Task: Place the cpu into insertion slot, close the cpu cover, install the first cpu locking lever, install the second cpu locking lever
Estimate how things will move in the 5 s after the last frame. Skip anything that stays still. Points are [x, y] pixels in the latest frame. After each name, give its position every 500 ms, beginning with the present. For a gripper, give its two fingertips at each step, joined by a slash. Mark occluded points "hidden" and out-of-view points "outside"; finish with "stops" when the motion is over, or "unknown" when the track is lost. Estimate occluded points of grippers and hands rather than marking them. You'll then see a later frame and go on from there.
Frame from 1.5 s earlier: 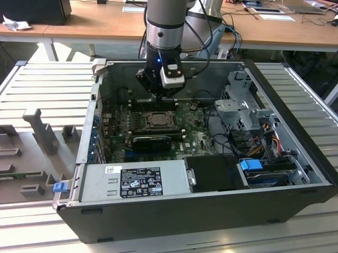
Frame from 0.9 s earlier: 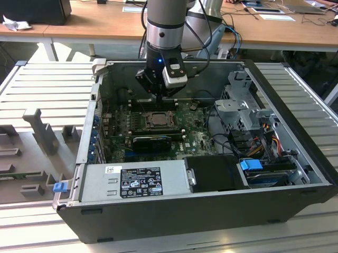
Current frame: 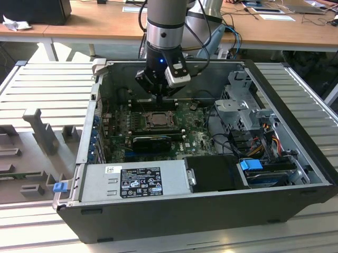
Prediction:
gripper: [159, 106]/[159, 106] [159, 106]/[159, 106] [159, 106]/[159, 106] [159, 106]/[159, 106] [159, 106]/[159, 106] [158, 103]/[157, 104] [152, 104]/[152, 104] [149, 104]/[149, 104] [144, 104]/[144, 104] [140, 104]/[140, 104] [136, 105]/[136, 105]

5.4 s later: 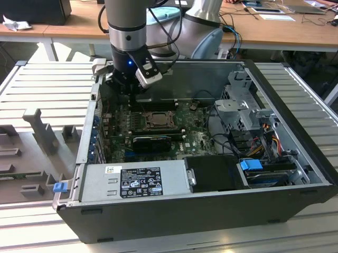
first metal cpu locking lever: [141, 105] [141, 105] [141, 105] [142, 105] [143, 104] [144, 104] [148, 105] [153, 106] [156, 107] stops
gripper: [133, 105]/[133, 105] [133, 102]/[133, 103] [133, 101]/[133, 101] [134, 101]/[133, 101] [136, 101]/[135, 101] [140, 101]/[140, 101] [144, 101]/[143, 101] [147, 101]/[147, 101] [150, 101]/[149, 101] [152, 102]/[151, 102] [152, 102]/[152, 102]

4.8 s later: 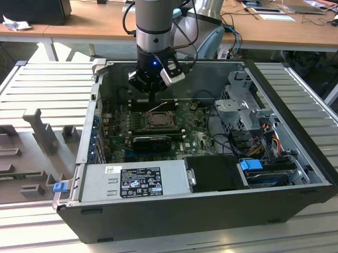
gripper: [152, 101]/[152, 101] [154, 104]/[153, 104] [155, 106]/[155, 106] [158, 106]/[158, 106] [161, 107]/[161, 107] [162, 107]/[162, 107] [163, 107]/[163, 107] stops

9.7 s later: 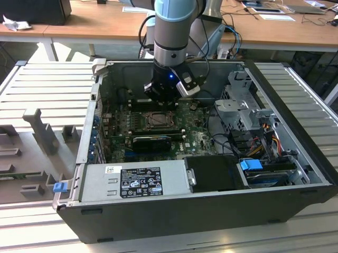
gripper: [165, 111]/[164, 111] [165, 112]/[165, 112] [165, 113]/[165, 113] [165, 111]/[165, 111] [166, 115]/[166, 115] [166, 113]/[166, 113] [167, 114]/[167, 114] [168, 119]/[167, 119] [168, 122]/[168, 122] stops

